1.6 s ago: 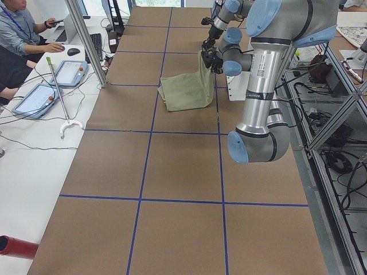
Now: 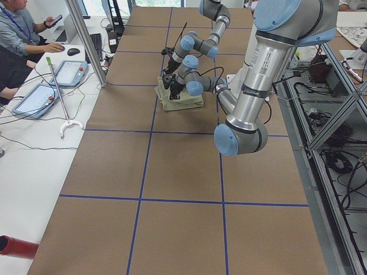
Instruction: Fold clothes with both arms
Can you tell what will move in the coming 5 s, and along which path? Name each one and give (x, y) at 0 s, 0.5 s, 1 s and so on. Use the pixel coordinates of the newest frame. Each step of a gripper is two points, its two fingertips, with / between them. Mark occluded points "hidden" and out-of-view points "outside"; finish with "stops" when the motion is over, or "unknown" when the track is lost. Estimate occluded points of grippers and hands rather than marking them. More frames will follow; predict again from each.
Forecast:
olive green shirt: (178, 93) (177, 93) (175, 92) (174, 92) (174, 92) (174, 92) (174, 92) (174, 92) (172, 90) stops
robot's left gripper: (170, 100)/(170, 99) (169, 100)/(169, 99) (169, 100)/(168, 95) (167, 101)/(168, 90) (167, 101)/(168, 90) (168, 102)/(168, 90) (168, 102)/(168, 90) (168, 102)/(168, 90) (168, 103)/(168, 91) (172, 99)/(173, 88) (167, 106)/(173, 95)
robot's right gripper: (164, 79)/(164, 79) (161, 77)/(161, 77) (159, 78)/(163, 74) (167, 83)/(170, 76) (161, 82)/(165, 75) (160, 83)/(164, 78) (161, 82)/(163, 80) (154, 75)/(154, 75) (150, 78)/(153, 75) (146, 73)/(151, 65) (155, 44)/(155, 36)

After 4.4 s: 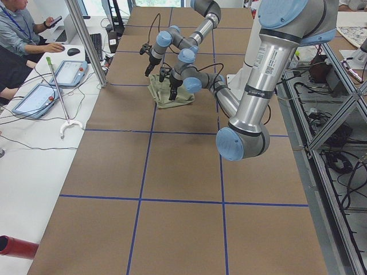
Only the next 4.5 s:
robot's left gripper: (171, 100)/(172, 88) (169, 103)/(174, 92) (152, 131)/(163, 121) (163, 181)/(173, 164) (179, 204)/(186, 183) (184, 207)/(190, 185) stops
robot's right gripper: (147, 75)/(151, 68) (152, 52)/(153, 43) (165, 18)/(162, 10) (183, 5)/outside (195, 6)/(193, 1) stops

